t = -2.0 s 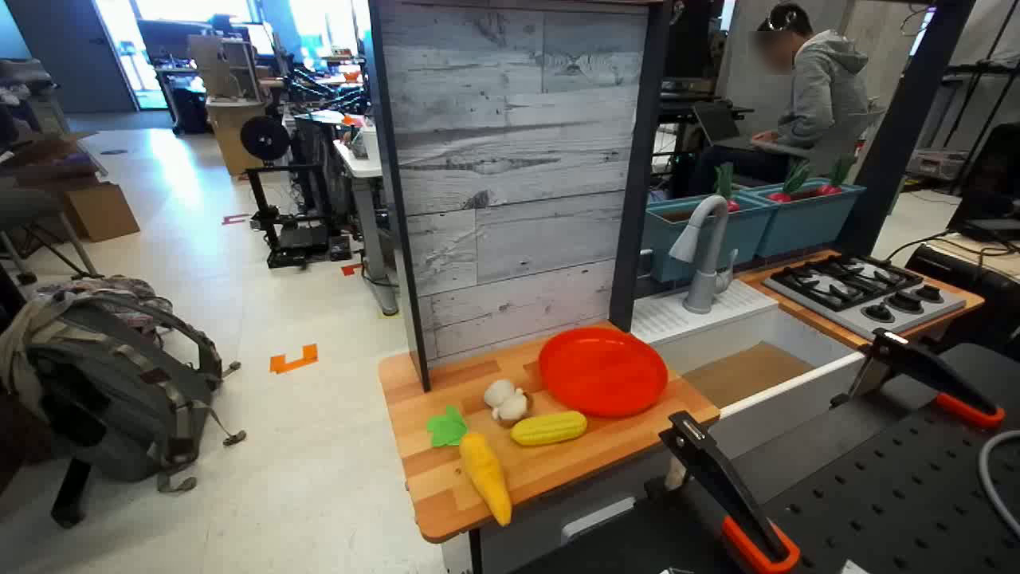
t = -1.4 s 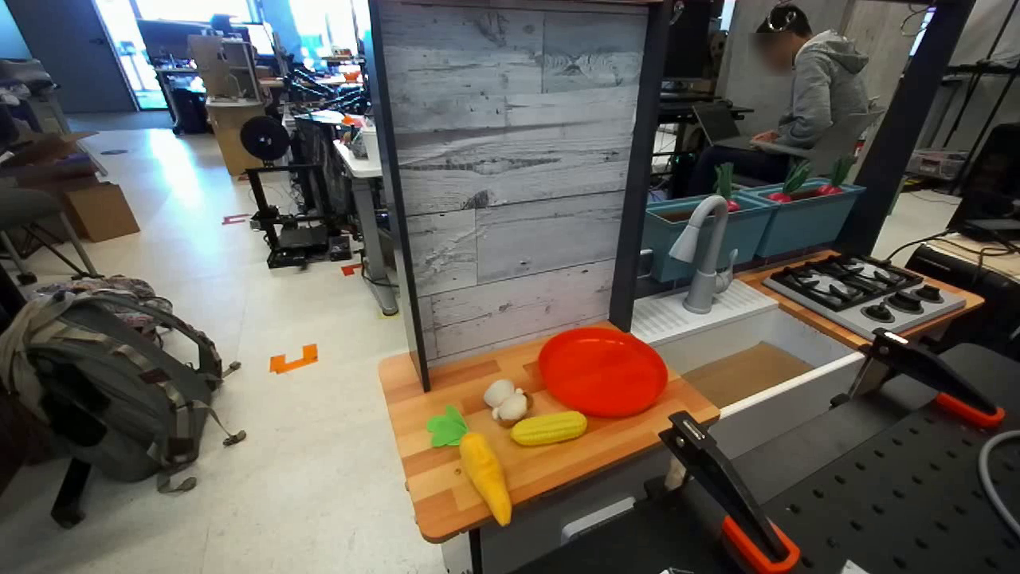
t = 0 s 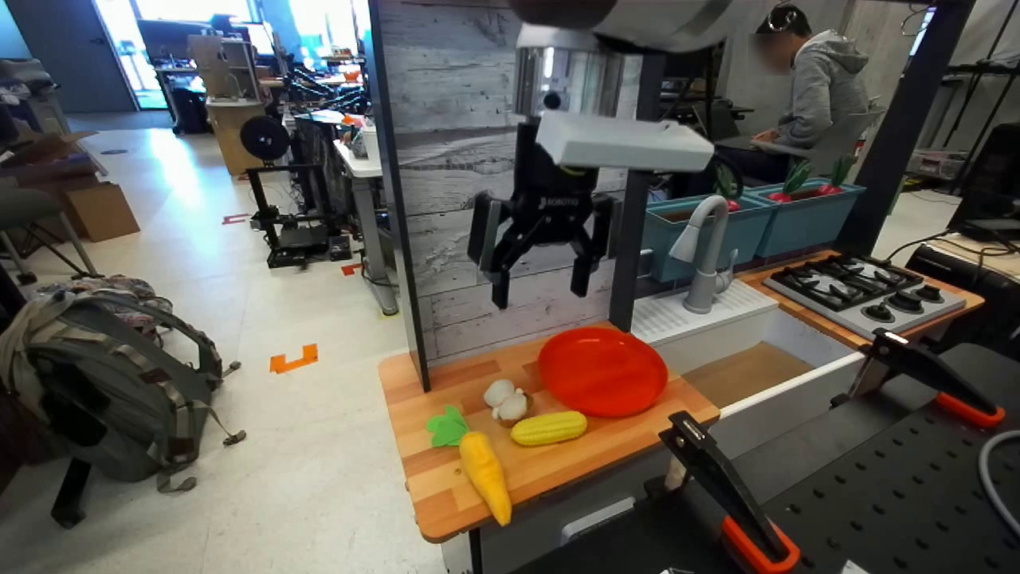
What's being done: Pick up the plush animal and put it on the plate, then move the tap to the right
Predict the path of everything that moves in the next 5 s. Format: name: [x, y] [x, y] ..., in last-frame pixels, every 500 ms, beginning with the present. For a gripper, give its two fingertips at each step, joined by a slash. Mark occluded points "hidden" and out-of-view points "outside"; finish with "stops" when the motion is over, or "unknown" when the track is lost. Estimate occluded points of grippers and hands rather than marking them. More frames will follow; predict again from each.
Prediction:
small grey plush animal: [505, 400] [505, 400] [505, 400] [502, 400] [501, 395] [535, 376] [575, 355] [598, 352] [597, 364] [593, 373] [593, 373]
gripper: [575, 294]/[504, 306] [541, 350]/[473, 365] [536, 371]/[471, 385] [520, 388]/[477, 397] [502, 390]/[492, 392] [523, 370]/[516, 372] [575, 345]/[568, 346] [603, 345]/[596, 346] [604, 358]/[574, 361] [621, 352]/[561, 360] [672, 341]/[607, 349]

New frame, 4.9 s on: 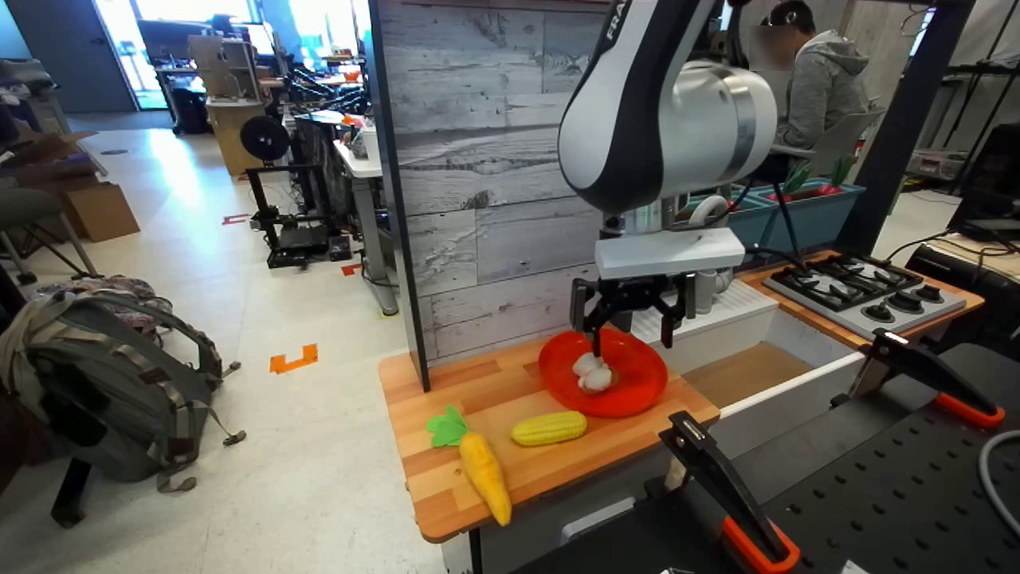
gripper: [662, 345]/[598, 354] [725, 290]/[657, 290] [752, 250]/[685, 239] [727, 238]/[666, 218] [724, 241]/[667, 219] [725, 248]/[671, 225] [709, 248]/[672, 232] [697, 249]/[679, 242] [704, 250]/[684, 245] [715, 252]/[694, 248] [734, 256]/[713, 252]

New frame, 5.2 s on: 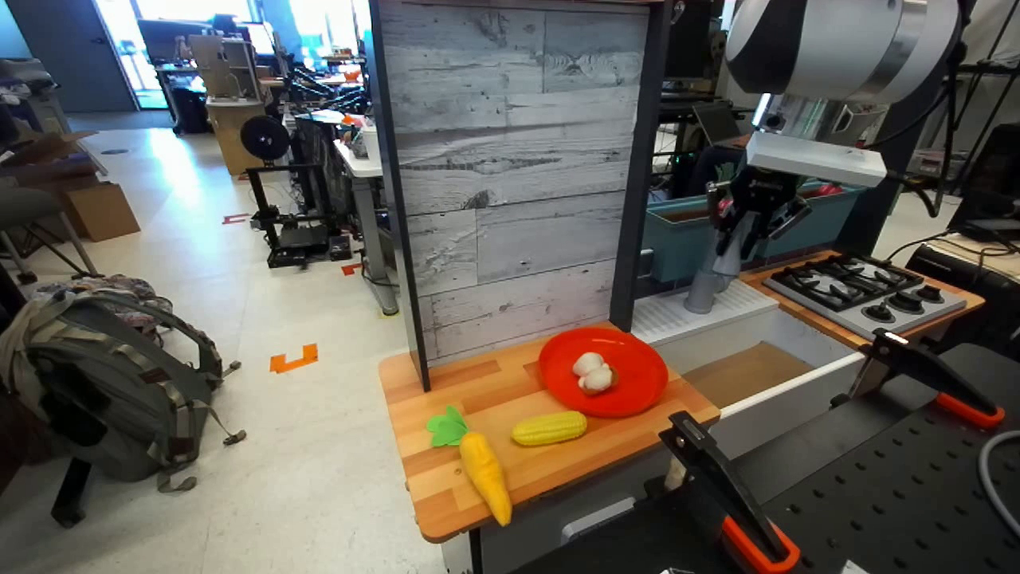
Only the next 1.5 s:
gripper: [742, 257]/[721, 254] [750, 261]/[728, 256] [820, 301]/[762, 294] [818, 312]/[752, 309]

